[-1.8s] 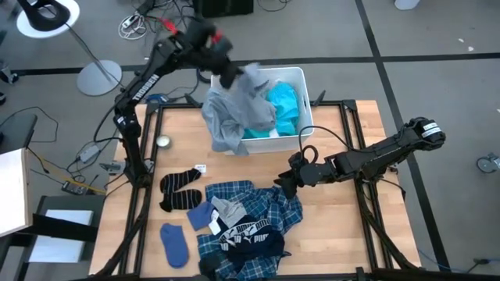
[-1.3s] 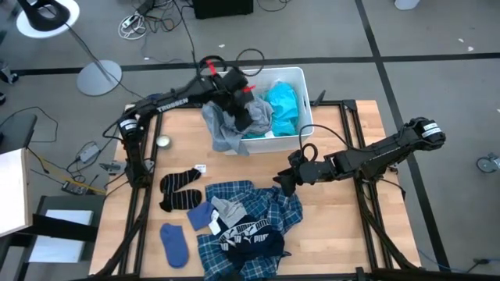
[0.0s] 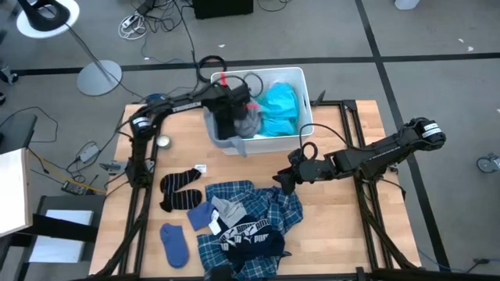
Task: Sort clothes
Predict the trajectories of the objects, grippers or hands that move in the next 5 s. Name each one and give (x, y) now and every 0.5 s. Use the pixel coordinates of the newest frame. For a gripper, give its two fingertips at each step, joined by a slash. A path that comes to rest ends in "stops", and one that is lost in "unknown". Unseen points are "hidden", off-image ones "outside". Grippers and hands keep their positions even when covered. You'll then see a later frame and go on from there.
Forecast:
gray shirt: (231, 123) (236, 118) (241, 113) stops
black striped sock with tag: (181, 179) (181, 179) (181, 179) (181, 179) (182, 179) (186, 178) (189, 177) (208, 119) (259, 83) (266, 108) (266, 108)
robot's left gripper: (227, 122)/(228, 127) (229, 122)/(231, 128) (239, 102)/(241, 107) (231, 95)/(234, 101) (196, 148)/(201, 152) (190, 175)/(195, 178) (200, 178)/(200, 178) (207, 119)/(207, 119) (252, 79)/(252, 80) (242, 86)/(245, 91) (202, 116)/(205, 120)
robot's right gripper: (273, 178)/(277, 173) (273, 178)/(278, 174) (274, 184)/(278, 180) (280, 202)/(283, 196) (286, 214)/(288, 207) (288, 217)/(289, 210) (285, 211)/(287, 204) (277, 195)/(280, 189) (273, 187)/(276, 182) stops

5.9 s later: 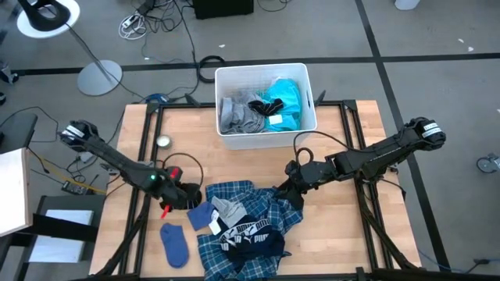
black striped sock: (180, 201) (203, 165) (226, 130) (248, 95) (259, 104) stops
navy Puma underwear: (251, 240) (251, 240) (251, 240) (251, 240) (251, 240) (251, 240) (251, 240) (252, 239) (246, 206) (268, 120) (271, 85)
gray sock: (228, 212) (228, 212) (228, 212) (228, 212) (228, 212) (228, 212) (228, 212) (228, 212) (229, 202) (231, 192) (231, 190)
robot's left gripper: (184, 191)/(189, 192) (193, 194)/(193, 194) (206, 150)/(206, 150) (240, 91)/(241, 91) (245, 91)/(250, 95) (227, 127)/(232, 134) (215, 179)/(220, 184) (208, 203)/(213, 207) (197, 199)/(202, 203) (181, 180)/(185, 185) (174, 174)/(178, 178)
robot's right gripper: (276, 197)/(277, 190) (277, 198)/(278, 191) (277, 198)/(278, 190) (276, 197)/(278, 190) (275, 194)/(277, 187) (278, 201)/(278, 192) (273, 226)/(270, 216) (260, 229)/(259, 225) (250, 175)/(250, 175) (278, 65)/(278, 65) (278, 33)/(278, 33)

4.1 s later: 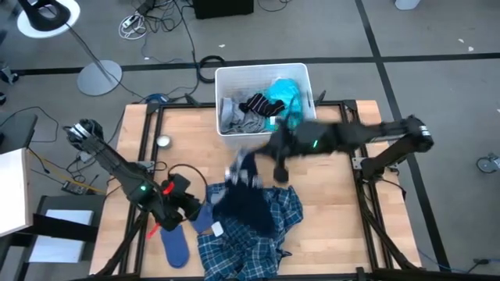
navy Puma underwear: (244, 195) (274, 101) (270, 80) (261, 105) (259, 111) stops
gray sock: (229, 198) (231, 190) (231, 190) (231, 190) (231, 190) (231, 190) (228, 188) (225, 184) (229, 171) (240, 151) (250, 130)
blue sock with tag: (203, 219) (203, 219) (203, 219) (203, 219) (203, 219) (203, 219) (203, 218) (203, 218) (199, 211) (193, 199) (187, 188)
blue plaid garment: (248, 228) (248, 228) (248, 228) (248, 228) (248, 228) (248, 228) (248, 228) (248, 228) (248, 219) (247, 204) (246, 190)
robot's left gripper: (195, 197)/(199, 200) (177, 176)/(182, 181) (176, 176)/(179, 181) (177, 177)/(179, 183) (180, 180)/(182, 186) (182, 178)/(183, 184) (182, 177)/(183, 183) (181, 181)/(182, 186) (181, 179)/(183, 185) stops
robot's right gripper: (252, 153)/(252, 152) (281, 53)/(281, 53) (279, 31)/(279, 31) (272, 100)/(274, 99) (262, 114)/(270, 111) (260, 142)/(268, 132) (232, 195)/(237, 184) (234, 198)/(235, 197) (243, 145)/(244, 145) (262, 108)/(263, 107) (258, 134)/(262, 129)

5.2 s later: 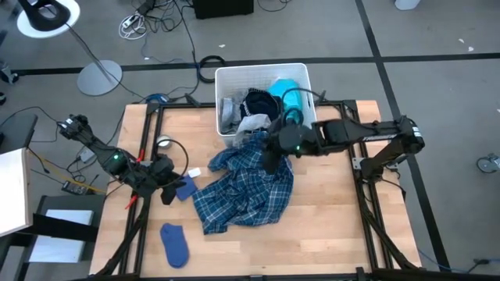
blue sock with tag: (186, 186) (186, 186) (186, 186) (186, 186) (186, 186) (186, 186) (186, 186) (186, 186) (187, 186) (195, 186) (215, 157)
robot's left gripper: (184, 178)/(186, 183) (185, 177)/(187, 182) (184, 177)/(187, 182) (185, 177)/(187, 182) (185, 177)/(187, 182) (187, 178)/(189, 183) (189, 180)/(191, 184) (189, 182)/(192, 187) (184, 189)/(187, 194) (193, 195)/(193, 195) (214, 159)/(214, 159)
robot's right gripper: (258, 145)/(261, 140) (260, 170)/(262, 168) (273, 200)/(274, 200) (282, 181)/(282, 181) (261, 141)/(262, 140) (255, 125)/(255, 125) (259, 127)/(259, 127) (270, 109)/(270, 109) (298, 118)/(298, 118) (319, 162)/(319, 162) (319, 199)/(319, 199)

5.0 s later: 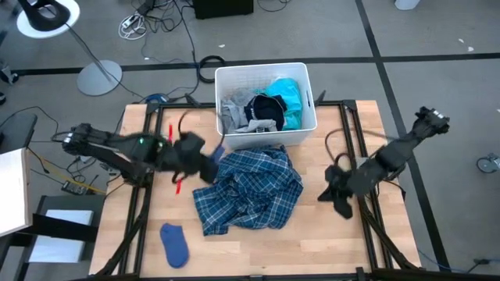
blue sock with tag: (215, 157) (242, 93) (249, 105) (257, 117) (259, 122) stops
blue ankle sock: (174, 245) (174, 245) (174, 245) (174, 245) (174, 245) (174, 245) (186, 221) (214, 162) (243, 103) (253, 84) (249, 91)
robot's left gripper: (214, 159)/(214, 159) (239, 97)/(239, 97) (250, 102)/(254, 106) (225, 157)/(230, 162) (195, 225)/(201, 227) (182, 244)/(186, 245) (186, 246)/(186, 246) (206, 177)/(206, 177) (240, 87)/(240, 87) (243, 80)/(247, 84) (221, 93)/(226, 97)
robot's right gripper: (319, 199)/(319, 199) (315, 212)/(315, 212) (313, 211)/(313, 211) (312, 211)/(312, 211) (312, 212)/(312, 212) (311, 214)/(311, 214) (312, 217)/(312, 216) (310, 215)/(310, 215) (305, 206)/(305, 206) (299, 193)/(299, 193) (295, 181)/(295, 181)

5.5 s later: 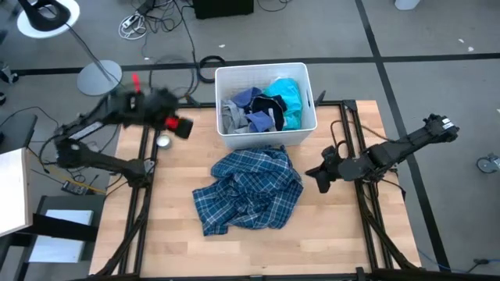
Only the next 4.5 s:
white plastic basket: (266, 106) (266, 106) (266, 106) (266, 106) (266, 106) (266, 106) (265, 107) (263, 113) (264, 127) (264, 134)
turquoise garment: (280, 105) (280, 105) (280, 105) (280, 105) (280, 105) hidden (280, 107) (279, 114) (281, 129) (281, 137)
blue plaid garment: (248, 190) (248, 190) (252, 191) (258, 186) (266, 167) (268, 113) (259, 90) (254, 101) (253, 120) (255, 128)
robot's left gripper: (181, 121)/(182, 121) (204, 184)/(204, 184) (230, 189)/(230, 189) (262, 183)/(262, 183) (282, 163)/(282, 163) (277, 97)/(277, 97) (251, 87)/(251, 87) (243, 110)/(243, 110) (242, 136)/(242, 136) (243, 133)/(243, 133)
robot's right gripper: (305, 173)/(305, 173) (317, 171)/(317, 171) (285, 189)/(285, 189) (262, 209)/(262, 209) (266, 181)/(266, 181) (265, 111)/(265, 111) (268, 94)/(268, 94) (273, 122)/(273, 122) (285, 150)/(285, 150) (296, 138)/(296, 138)

